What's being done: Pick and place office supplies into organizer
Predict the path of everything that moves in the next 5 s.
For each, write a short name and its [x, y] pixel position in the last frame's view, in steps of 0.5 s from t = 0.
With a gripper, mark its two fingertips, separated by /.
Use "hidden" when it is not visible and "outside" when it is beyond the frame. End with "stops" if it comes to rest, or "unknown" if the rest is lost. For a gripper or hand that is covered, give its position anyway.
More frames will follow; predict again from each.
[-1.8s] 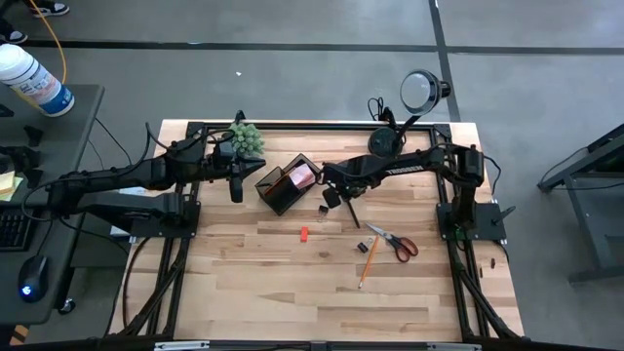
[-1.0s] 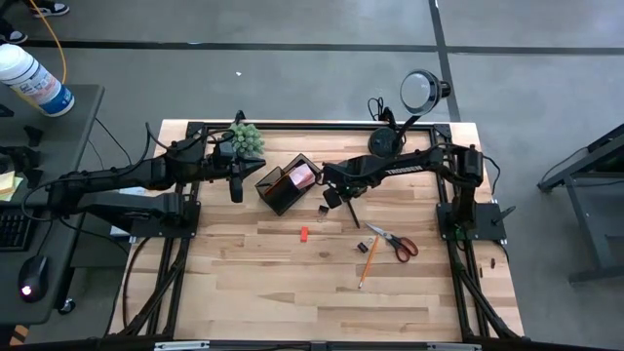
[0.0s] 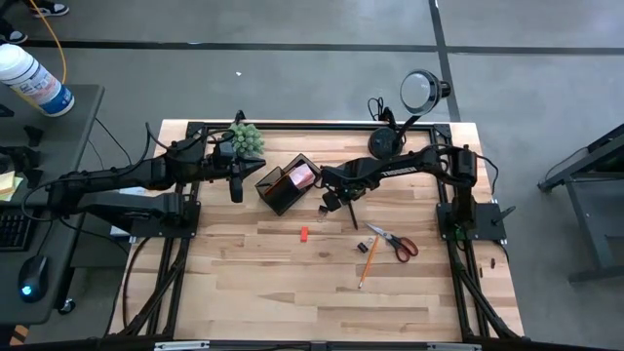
black pen: [351, 210] [354, 208] [348, 203] [336, 196] [312, 181] [288, 165] [273, 160] [272, 166] [272, 174] [274, 176] [277, 179]
robot's left gripper: [265, 162]/[266, 163] [265, 162]/[265, 163] [265, 162]/[265, 163] [266, 166]/[266, 167] [258, 178]/[258, 179] [253, 179]/[253, 180] [253, 180]/[253, 181] [252, 180]/[252, 181] [252, 181]/[252, 181] [252, 180]/[252, 181] [252, 175]/[252, 176]
robot's right gripper: [346, 198]/[350, 196] [347, 198]/[348, 197] [346, 196]/[347, 195] [329, 183]/[330, 182] [293, 147]/[294, 146] [282, 140]/[283, 139] [264, 150]/[264, 148] [263, 153]/[263, 151] [263, 156]/[265, 151] [262, 151]/[264, 146] [299, 180]/[300, 175]

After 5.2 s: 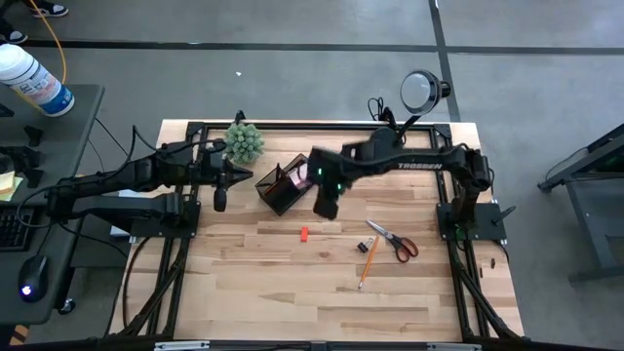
robot's left gripper: [253, 174]/[253, 175] [259, 183]/[259, 183] [260, 189]/[260, 190] [257, 200]/[257, 201] stops
robot's right gripper: [318, 199]/[319, 195] [332, 226]/[335, 224] [302, 215]/[306, 215] [301, 210]/[305, 211] [323, 214]/[324, 214] [322, 217]/[324, 218] [324, 213]/[329, 213] stops

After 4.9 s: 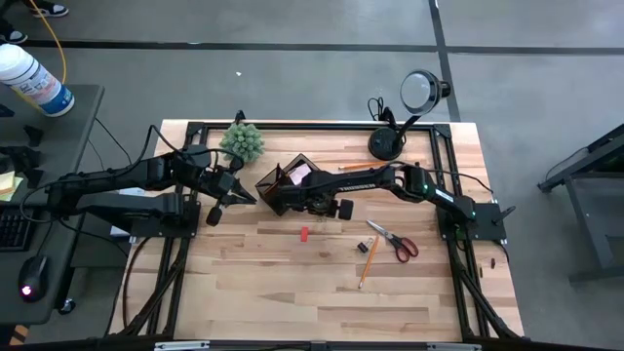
robot's right gripper: [324, 212]/[329, 212] [324, 212]/[329, 213] [323, 215]/[328, 216] [325, 213]/[325, 213] [320, 208]/[320, 208] [302, 209]/[302, 209] [294, 204]/[294, 204] [291, 199]/[291, 199] [290, 191]/[290, 191] [288, 190]/[292, 193] [309, 209]/[314, 210]

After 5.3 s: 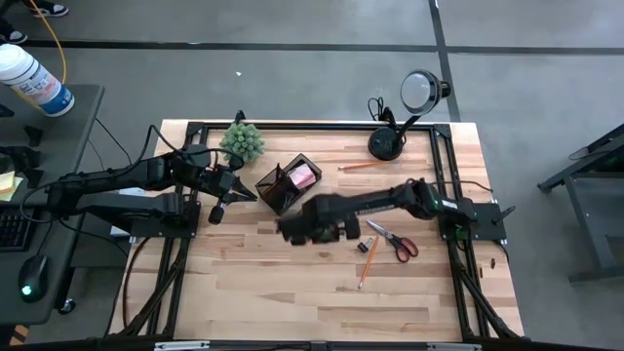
robot's left gripper: [257, 199]/[256, 200] [256, 202]/[255, 203] [256, 202]/[256, 203] [258, 198]/[257, 199] [258, 196]/[258, 197] [271, 194]/[270, 195] [285, 182]/[285, 183] [286, 172]/[286, 173] stops
robot's right gripper: [327, 236]/[329, 236] [360, 288]/[360, 288] [393, 279]/[393, 279] [370, 246]/[370, 246] [368, 236]/[368, 236] [378, 235]/[378, 235] [369, 234]/[369, 234] [362, 226]/[362, 226] [363, 227]/[363, 227] [368, 242]/[364, 237] [366, 243]/[362, 238]

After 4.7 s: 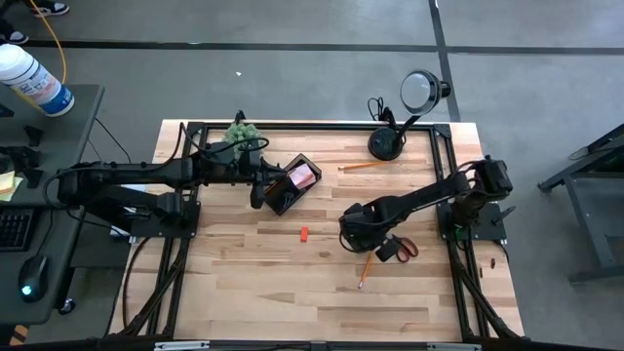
robot's right gripper: [366, 242]/[362, 237] [369, 243]/[365, 239] [367, 239]/[367, 239] [343, 223]/[343, 223] [302, 190]/[302, 190] [286, 196]/[286, 196] [286, 198]/[286, 198] [288, 191]/[288, 191] [289, 192]/[288, 190] [291, 202]/[290, 200] [323, 216]/[323, 215]

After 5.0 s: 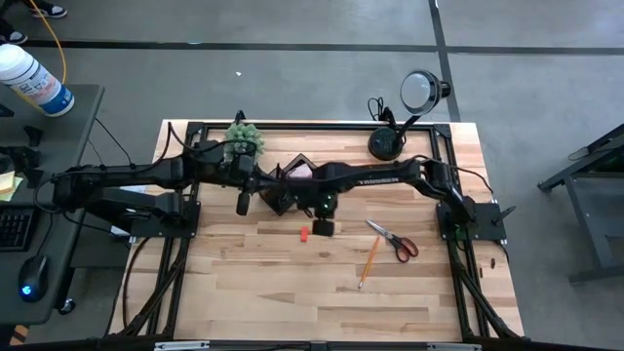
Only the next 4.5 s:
robot's left gripper: [280, 183]/[280, 184] [268, 190]/[268, 191] [272, 215]/[273, 216] [290, 231]/[290, 232] [293, 234]/[294, 234] [305, 220]/[306, 220] [311, 229]/[312, 230] [301, 235]/[302, 235] [304, 239]/[307, 240] [299, 233]/[313, 239]
robot's right gripper: [323, 216]/[323, 215] [332, 218]/[332, 218] [360, 227]/[360, 227] [357, 235]/[357, 235] [372, 231]/[372, 231] [371, 217]/[371, 217] [369, 217]/[369, 217] [366, 219]/[366, 219] stops

